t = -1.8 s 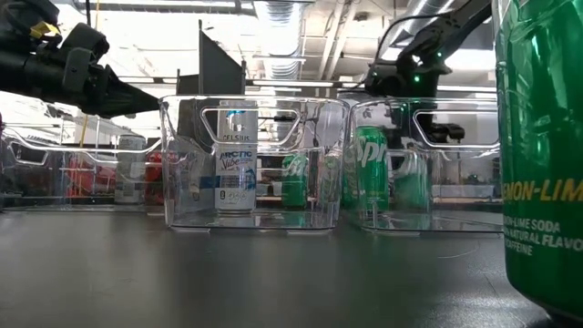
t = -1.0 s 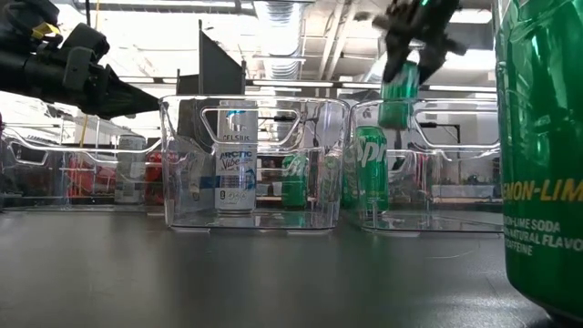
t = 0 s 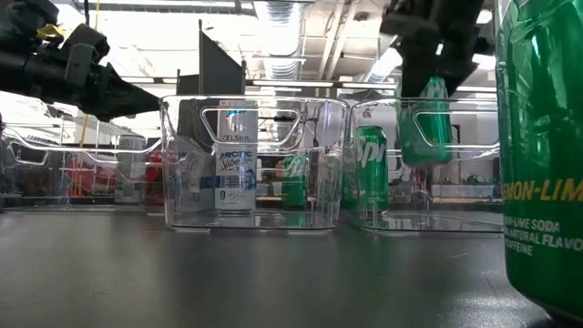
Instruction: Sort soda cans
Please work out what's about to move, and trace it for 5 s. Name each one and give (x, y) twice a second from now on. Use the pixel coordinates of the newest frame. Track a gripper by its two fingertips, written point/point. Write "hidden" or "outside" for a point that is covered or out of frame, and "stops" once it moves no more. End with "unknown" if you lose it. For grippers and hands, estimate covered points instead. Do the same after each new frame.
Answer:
green Sprite can: (424, 121) (425, 149) (420, 157) (415, 162) (417, 170) stops
right gripper: (407, 102)/(448, 97) (400, 139)/(448, 133) (395, 149)/(445, 143) (390, 148)/(438, 143) (387, 146)/(436, 141) (383, 139)/(428, 138) (378, 110)/(418, 107) (341, 92)/(368, 92) (311, 91)/(331, 97) (313, 96)/(334, 102) outside

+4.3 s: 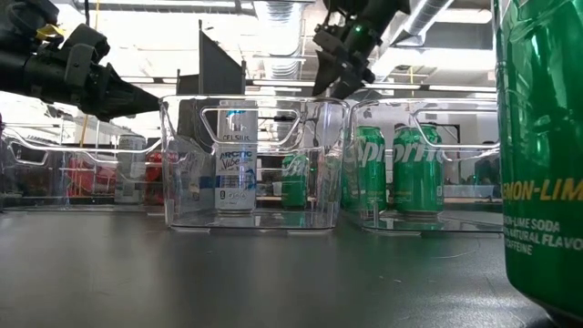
green Sprite can: (558, 146) (558, 146) (558, 146) (558, 146) (558, 146) (558, 146) (558, 146) (550, 147) (539, 146) (472, 32) (390, 13)
right gripper: (313, 96)/(334, 102) outside outside outside outside outside (496, 107)/(581, 77) (465, 80)/(581, 73) (451, 90)/(578, 77) outside outside

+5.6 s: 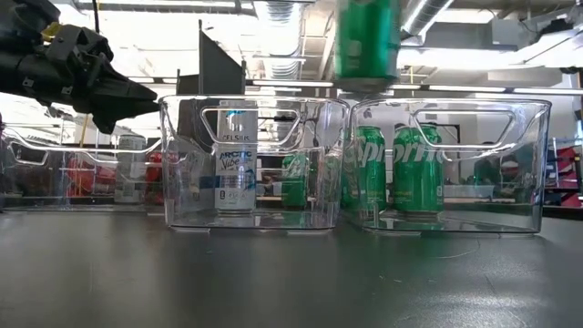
green Sprite can: (367, 33) (379, 94) (383, 149) (380, 162) (381, 164) stops
left gripper: (161, 109)/(158, 96) (161, 109)/(157, 95) (161, 110)/(157, 95) (160, 110)/(157, 96) (160, 110)/(157, 96) (160, 110)/(157, 96) (160, 110)/(157, 96) (160, 110)/(157, 96) (163, 88)/(159, 75) (164, 71)/(160, 58) (164, 73)/(161, 60)
right gripper: outside (361, 100)/(404, 93) (361, 131)/(401, 122) (354, 137)/(388, 131) (341, 126)/(375, 125) (331, 113)/(357, 114) (329, 93)/(320, 81) (352, 83)/(336, 77) (377, 93)/(368, 86) outside outside

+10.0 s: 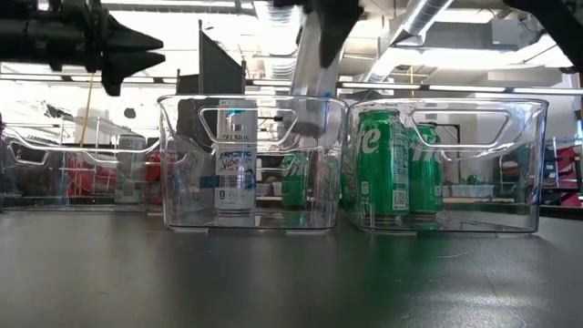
white Celsius can: (315, 75) (306, 110) (298, 139) (299, 144) (296, 152) (298, 159) (296, 160) stops
left gripper: (166, 58)/(164, 44) (182, 56)/(182, 43) (196, 54)/(196, 43) (196, 56)/(196, 45) (195, 56)/(195, 45) (190, 52)/(189, 42) (190, 53)/(189, 42) (189, 49)/(188, 38) (179, 45)/(178, 35) stops
right gripper: (324, 68)/(307, 56) (313, 108)/(299, 97) (303, 140)/(293, 130) (302, 145)/(294, 136) (299, 152)/(292, 142) (301, 157)/(292, 147) (298, 157)/(291, 147) (296, 151)/(289, 142) (291, 117)/(285, 109) (296, 84)/(291, 75) (307, 65)/(301, 56)

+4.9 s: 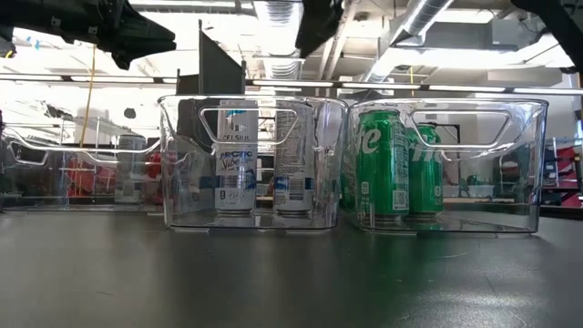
left gripper: (177, 46)/(176, 36) (176, 50)/(175, 40) (173, 64)/(173, 55) (171, 67)/(174, 57) (159, 63)/(178, 58) (148, 86)/(169, 87) (138, 104)/(175, 109) (128, 118)/(167, 126) (122, 122)/(159, 132) (118, 127)/(154, 137) (117, 132)/(154, 142)
right gripper: (302, 58)/(297, 48) (325, 92)/(315, 87) (321, 77)/(308, 70) (330, 26)/(322, 11) (334, 53)/(327, 38) (337, 62)/(331, 53) (335, 63)/(332, 52) (337, 73)/(335, 63) (336, 75)/(336, 65) stops

